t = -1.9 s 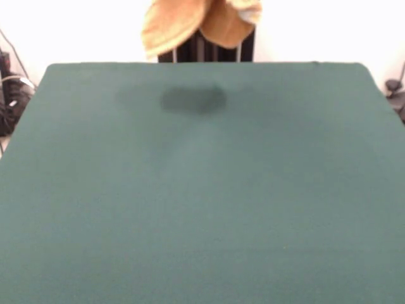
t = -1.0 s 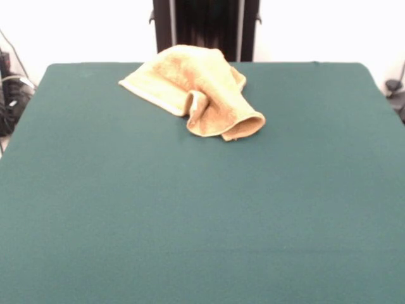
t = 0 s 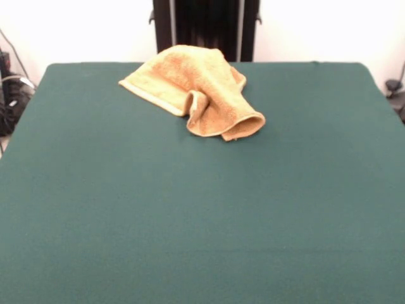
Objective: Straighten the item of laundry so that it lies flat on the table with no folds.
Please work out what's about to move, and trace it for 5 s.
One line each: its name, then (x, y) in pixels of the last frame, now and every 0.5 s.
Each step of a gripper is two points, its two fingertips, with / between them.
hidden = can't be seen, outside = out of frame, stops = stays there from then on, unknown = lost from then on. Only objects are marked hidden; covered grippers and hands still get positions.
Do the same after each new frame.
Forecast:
gripper: outside (207, 20)/(183, 13) (204, 76)/(181, 71) (185, 103)/(162, 99) (174, 112)/(154, 111) (212, 99)/(192, 102) (249, 94)/(229, 100) (253, 98)/(232, 105) (235, 93)/(213, 99) (210, 88)/(186, 93) (202, 99)/(178, 103)

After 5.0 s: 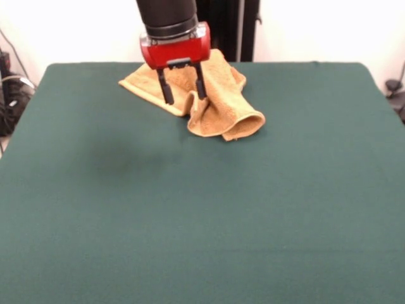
orange towel: (197, 91) (197, 91) (197, 91) (198, 91) (198, 91) (197, 92) (197, 93) (198, 99) (198, 106) (196, 110) (191, 115)
gripper: (202, 99)/(178, 103) (202, 113)/(179, 116) (201, 119)/(179, 122) (213, 120)/(192, 124) (220, 110)/(200, 114) (208, 105)/(189, 108) (189, 117)/(189, 117) (184, 140)/(184, 140) (185, 146)/(185, 146) (182, 148)/(182, 148) (159, 156)/(159, 156)

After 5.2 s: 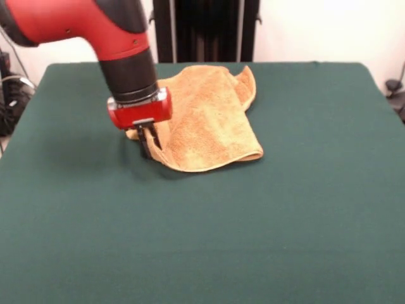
orange towel: (189, 118) (189, 118) (189, 118) (189, 119) (178, 126) (148, 143) (122, 155) (112, 158) stops
gripper: (158, 156)/(158, 156) (158, 155)/(158, 155) (158, 155)/(158, 155) (157, 155)/(157, 155) (150, 156)/(150, 156) (96, 165)/(96, 165) (49, 158)/(33, 166) (34, 165)/(5, 175) (24, 158)/outside (94, 143)/(61, 142) (141, 124)/(111, 115)

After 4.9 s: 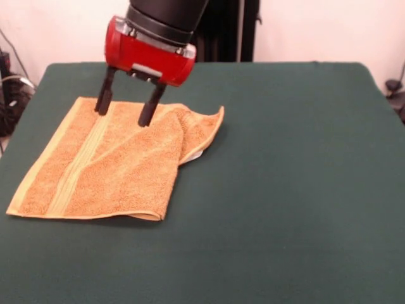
gripper: (142, 126)/(111, 118) (119, 108)/(90, 95) (133, 99)/(106, 86) (164, 104)/(140, 93) (200, 123)/(178, 112) (212, 136)/(192, 126) (208, 140)/(189, 130) (206, 138)/(187, 127) (205, 124)/(186, 113) (208, 115)/(189, 103) (201, 124)/(182, 113)

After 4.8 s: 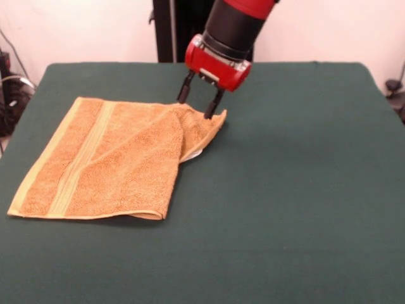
orange towel: (113, 158) (113, 158) (113, 158) (113, 158) (113, 158) (112, 158) (111, 158) (109, 160) (99, 164) (101, 167) (118, 163)
gripper: (205, 118)/(186, 106) (198, 128)/(179, 116) (196, 130)/(176, 118) (214, 131)/(194, 120) (238, 134)/(218, 123) (222, 143)/(204, 131) (206, 145)/(189, 132) (189, 141)/(189, 141) (173, 144)/(173, 144) (185, 147)/(185, 147) (220, 144)/(220, 144)

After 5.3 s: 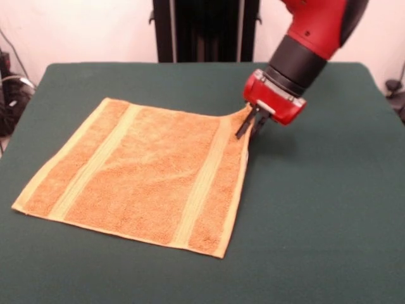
gripper: (243, 142)/(243, 142) (254, 148)/(247, 143) (260, 151)/(242, 137) (267, 132)/(247, 118) (245, 82)/(223, 71) (222, 80)/(199, 69) (215, 90)/(191, 83) (229, 89)/(203, 84) (231, 84)/(204, 79) stops

